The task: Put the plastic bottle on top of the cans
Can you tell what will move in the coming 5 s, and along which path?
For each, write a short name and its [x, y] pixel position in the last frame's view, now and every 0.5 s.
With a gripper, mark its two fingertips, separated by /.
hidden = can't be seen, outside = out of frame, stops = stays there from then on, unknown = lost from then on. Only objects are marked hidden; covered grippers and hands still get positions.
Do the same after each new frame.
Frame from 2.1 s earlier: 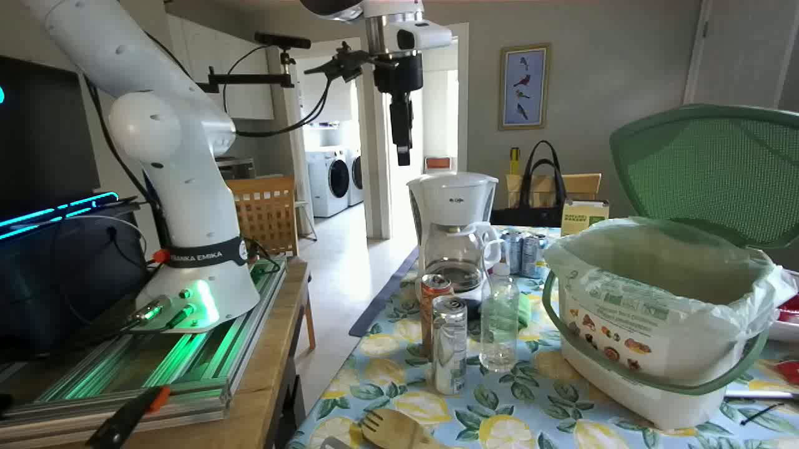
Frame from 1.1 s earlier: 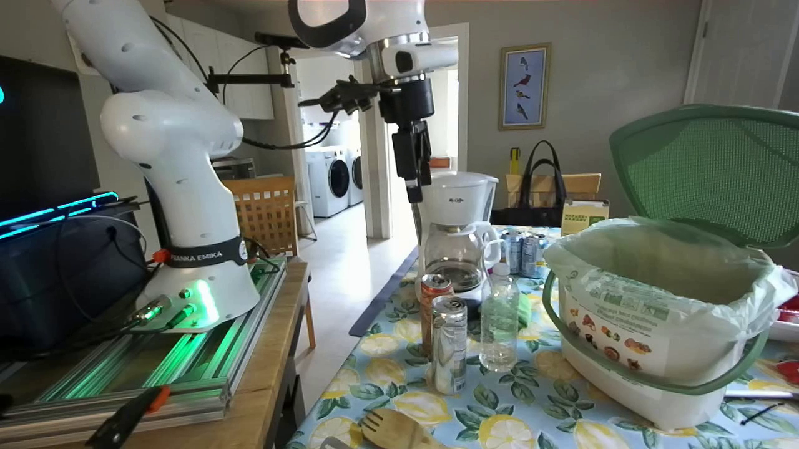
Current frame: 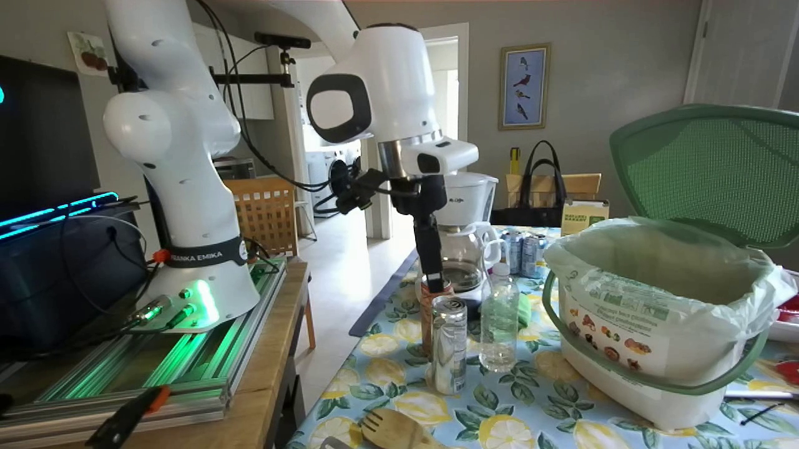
gripper: [437, 291]/[433, 265] [436, 309]/[430, 280] [448, 319]/[440, 289] [459, 323]/[451, 302] [465, 322]/[456, 302] [465, 321]/[456, 301] [465, 320]/[456, 300] [465, 319]/[456, 299] [464, 318]/[456, 298] [464, 317]/[456, 298] [458, 321]/[447, 293]

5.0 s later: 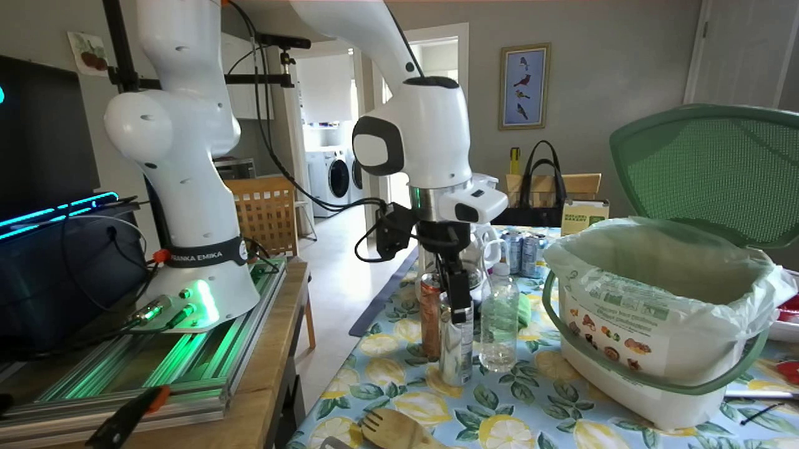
gripper: [458, 321]/[447, 293] [454, 322]/[443, 291] [455, 323]/[445, 292] [471, 307]/[457, 280] [502, 270]/[481, 249] [521, 253]/[496, 236] [511, 266]/[487, 246] [503, 275]/[486, 259] [505, 273]/[495, 265] [516, 275]/[494, 257] [511, 274]/[501, 267]

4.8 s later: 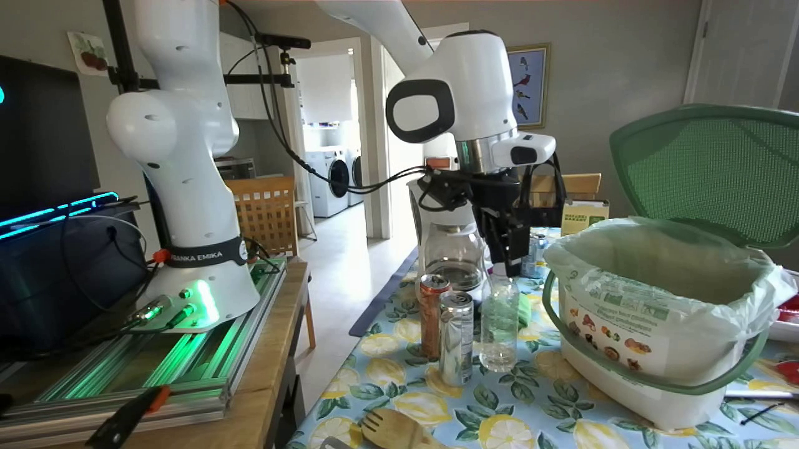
clear plastic bottle: [499, 321] [501, 322] [507, 302] [503, 271] [493, 235] [465, 219] [445, 215] [443, 218] [446, 225] [445, 231] [444, 234]
gripper: [513, 275]/[498, 263] [511, 274]/[502, 267] [515, 262]/[506, 256] [516, 218]/[507, 214] [504, 179]/[494, 177] [474, 164]/[465, 163] [455, 159]/[446, 159] [447, 160]/[439, 159] [451, 167]/[444, 166] [449, 174]/[441, 172] [446, 179]/[439, 177]

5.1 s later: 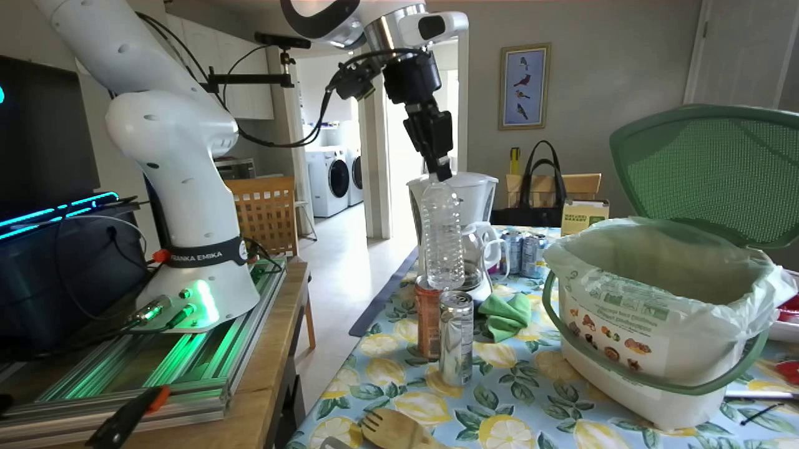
gripper: [446, 179]/[439, 177] [446, 180]/[439, 177] [446, 180]/[439, 178] [446, 181]/[438, 178] [445, 182]/[438, 179] [446, 183]/[438, 180] [450, 180]/[431, 174] [451, 177]/[431, 170] [444, 161]/[428, 155] [430, 143]/[427, 141] [417, 130]/[415, 130]

